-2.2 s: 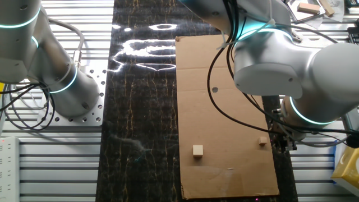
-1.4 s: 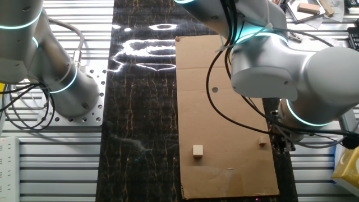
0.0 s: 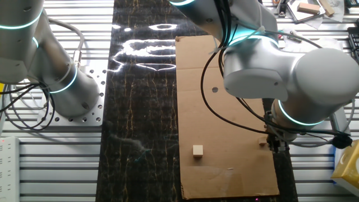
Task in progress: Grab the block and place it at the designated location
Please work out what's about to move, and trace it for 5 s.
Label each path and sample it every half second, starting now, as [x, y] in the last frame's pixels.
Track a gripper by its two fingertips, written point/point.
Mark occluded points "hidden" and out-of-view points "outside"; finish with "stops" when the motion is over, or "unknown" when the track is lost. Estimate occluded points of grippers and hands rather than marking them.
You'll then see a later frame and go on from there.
small wooden block: [263, 141] [263, 141] [263, 141] [263, 141] [263, 141] [263, 142] [263, 142] [263, 142] [263, 141] [264, 139] [265, 132]
gripper: [268, 133]/[270, 145] [267, 134]/[269, 146] [265, 134]/[267, 146] [264, 134]/[266, 146] [264, 134]/[266, 146] [264, 136]/[266, 145] [265, 137]/[266, 143] [265, 138]/[266, 143] [265, 137]/[266, 142] [267, 135]/[268, 140] [267, 128]/[267, 132]

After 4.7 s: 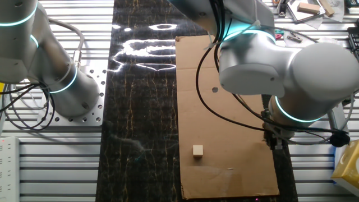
small wooden block: [265, 138] [265, 129] [264, 123] [263, 118] [261, 113] [259, 110] [257, 109] [256, 106] stops
gripper: [266, 134]/[267, 139] [266, 124]/[267, 129] [266, 120]/[266, 125] [265, 114]/[265, 119] [263, 109]/[263, 114] [261, 106]/[261, 111] [260, 105]/[260, 110] [259, 103]/[258, 107] stops

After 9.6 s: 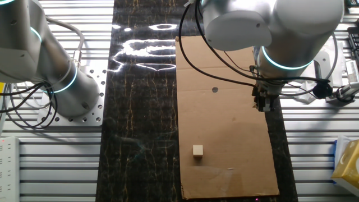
small wooden block: [256, 105] [256, 103] [255, 101] [254, 100] [249, 97] [245, 94] [242, 91] [241, 91] [240, 90] [239, 90] [236, 89]
gripper: [258, 101]/[258, 106] [258, 99]/[258, 103] [258, 98]/[258, 102] [257, 95]/[257, 100] [251, 94]/[251, 98] [247, 89]/[246, 94] [245, 88]/[245, 92] [243, 87]/[243, 92] [243, 87]/[242, 92] [242, 87]/[241, 92] [238, 87]/[237, 91]

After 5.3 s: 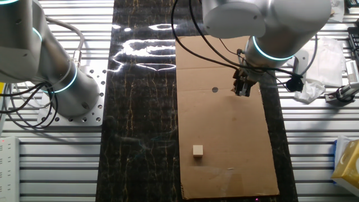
small wooden block: [234, 89] [233, 87] [232, 86] [230, 86] [227, 86] [223, 87] [219, 88] [217, 89] stops
gripper: [237, 86]/[236, 90] [236, 85]/[235, 89] [235, 84]/[234, 88] [233, 84]/[232, 88] [230, 84]/[229, 88] [226, 85]/[225, 89] [223, 85]/[222, 90] [220, 86]/[219, 91] stops

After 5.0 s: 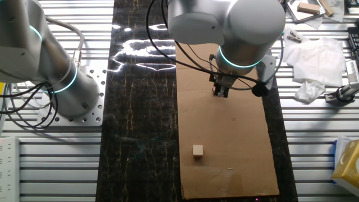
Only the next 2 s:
gripper: [220, 86]/[219, 91] [220, 86]/[219, 91] [229, 86]/[228, 91] [241, 82]/[241, 82] [246, 77]/[246, 77]

